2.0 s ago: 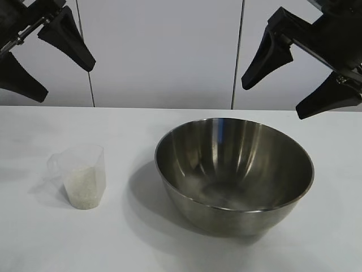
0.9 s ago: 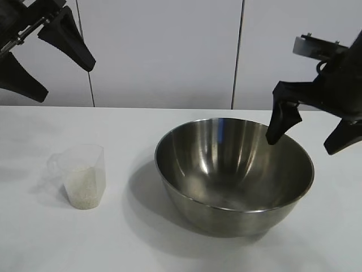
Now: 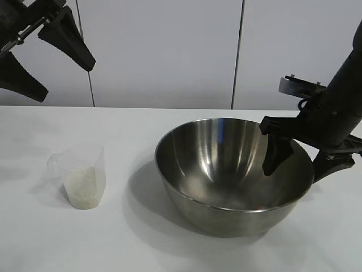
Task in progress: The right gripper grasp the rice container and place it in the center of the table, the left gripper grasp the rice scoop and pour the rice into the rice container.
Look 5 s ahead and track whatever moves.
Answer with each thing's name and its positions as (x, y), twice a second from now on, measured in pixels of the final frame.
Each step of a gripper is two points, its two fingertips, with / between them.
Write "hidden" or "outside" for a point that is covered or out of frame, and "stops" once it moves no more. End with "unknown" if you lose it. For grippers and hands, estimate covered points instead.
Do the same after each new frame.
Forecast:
stainless steel bowl: (234, 176) (236, 176) (230, 170) (189, 157) (184, 180) stops
right gripper: (266, 173)/(311, 180) (281, 175)/(296, 175) (279, 175)/(293, 175) (243, 162)/(257, 163) (238, 177)/(252, 176) (217, 162)/(263, 165) (283, 83)/(342, 86) outside outside outside outside

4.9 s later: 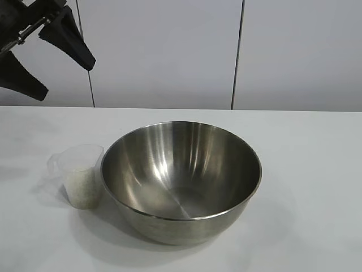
left gripper: (92, 66)/(45, 96) outside outside outside (6, 20)/(32, 46) (7, 17)/(37, 45) (1, 46)/(24, 72) (0, 53)/(13, 63) (0, 98)/(14, 104) (1, 146)/(32, 154) (3, 166)/(40, 176)

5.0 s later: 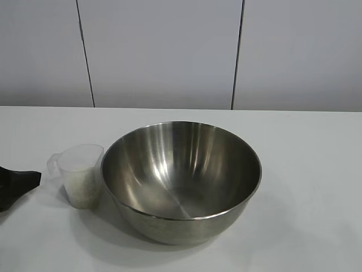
stainless steel bowl: (182, 182) (182, 182) (182, 182) (182, 182) (182, 182) (182, 182) (182, 182) (182, 182) (183, 182) (190, 183) (191, 183)
clear plastic measuring cup: (80, 176) (80, 176) (80, 176) (82, 175) (79, 175) (74, 174) (80, 172) (88, 177) (90, 177) (96, 179) (97, 178)
white rice: (83, 188) (83, 188) (84, 188) (85, 188) (83, 187) (78, 186) (83, 184) (91, 190) (93, 190) (100, 193) (100, 191)
left gripper: (3, 168)/(41, 178) (11, 166)/(50, 182) (23, 161)/(58, 181) (28, 156)/(62, 174) (28, 151)/(61, 166) (25, 150)/(58, 162) (33, 141)/(65, 155) (44, 145)/(70, 162) (47, 146)/(73, 163) (52, 164)/(78, 180) (53, 160)/(78, 176)

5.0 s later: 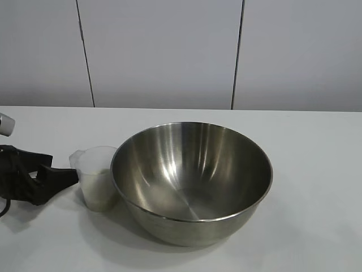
clear plastic measuring cup: (97, 178) (96, 177) (95, 176) (86, 171) (83, 159) (76, 118) (71, 56) (142, 75) (191, 112) (187, 120) (208, 106)
white rice: (100, 191) (99, 189) (98, 188) (89, 183) (86, 171) (80, 128) (74, 68) (137, 85) (184, 122) (188, 137) (203, 164)
left gripper: (53, 160)/(78, 176) (56, 155)/(81, 168) (59, 152)/(82, 162) (70, 154)/(74, 159) (68, 144)/(71, 148) (60, 102)/(63, 106) (55, 36)/(58, 40) (131, 46)/(134, 51) (195, 80)/(198, 85) (204, 93)/(207, 97) (235, 75)/(236, 80)

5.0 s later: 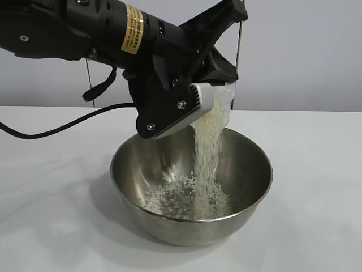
clear plastic measuring cup: (208, 106) (213, 103) (215, 104) (228, 102) (180, 15) (81, 60) (59, 135) (61, 164) (64, 179) stops
white rice: (203, 164) (190, 197) (188, 200) stops
left gripper: (235, 75)/(236, 80) (243, 72)/(243, 78) (245, 73)/(244, 80) (260, 71)/(256, 76) outside (31, 54)/(33, 59) (37, 122)/(40, 127) (41, 154)/(44, 158) (46, 169)/(50, 172) (13, 183)/(44, 198) (1, 139)/(29, 144)

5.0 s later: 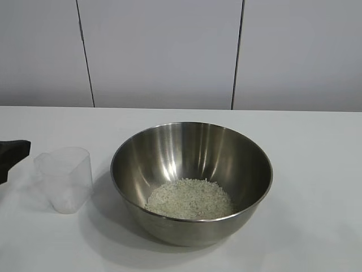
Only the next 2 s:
left gripper: (1, 143)/(30, 148) (0, 83)/(16, 93) outside outside outside

